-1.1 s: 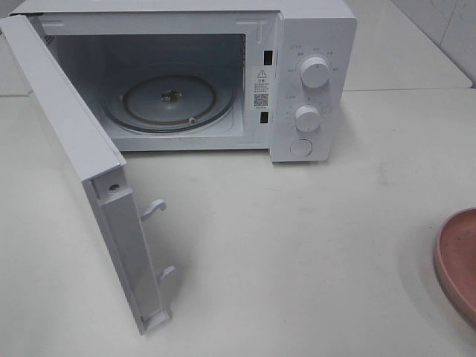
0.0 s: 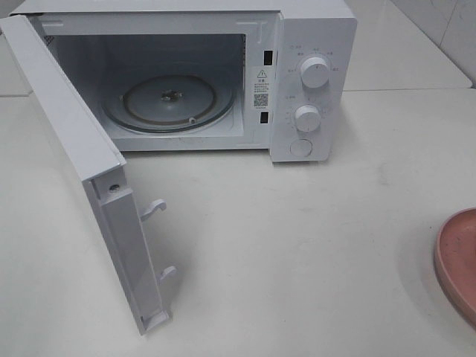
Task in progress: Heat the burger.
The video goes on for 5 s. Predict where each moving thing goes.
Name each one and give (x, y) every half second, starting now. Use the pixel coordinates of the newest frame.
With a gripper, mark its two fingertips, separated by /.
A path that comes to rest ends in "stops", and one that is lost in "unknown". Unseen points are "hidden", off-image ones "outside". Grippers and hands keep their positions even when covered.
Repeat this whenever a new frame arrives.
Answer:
white microwave door: (86, 164) (86, 164) (86, 164) (86, 164) (86, 164) (86, 164) (86, 164) (86, 164) (128, 135) (141, 109) (149, 91)
black robot gripper: outside outside outside outside outside outside outside (28, 119)/(26, 164) (104, 115)/(119, 152) (182, 100)/(189, 117) (241, 91)/(243, 96)

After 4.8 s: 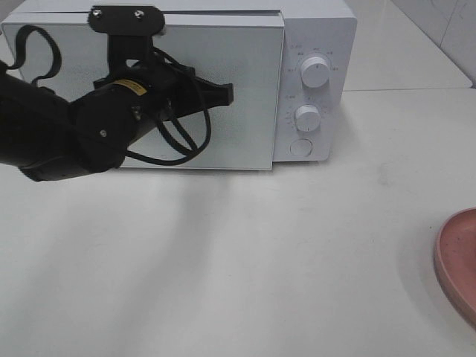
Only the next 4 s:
black robot gripper: (229, 91)/(231, 96) (258, 91)/(260, 97) (243, 120)/(244, 125) (242, 177)/(239, 188) (87, 199)/(80, 212) outside outside outside outside

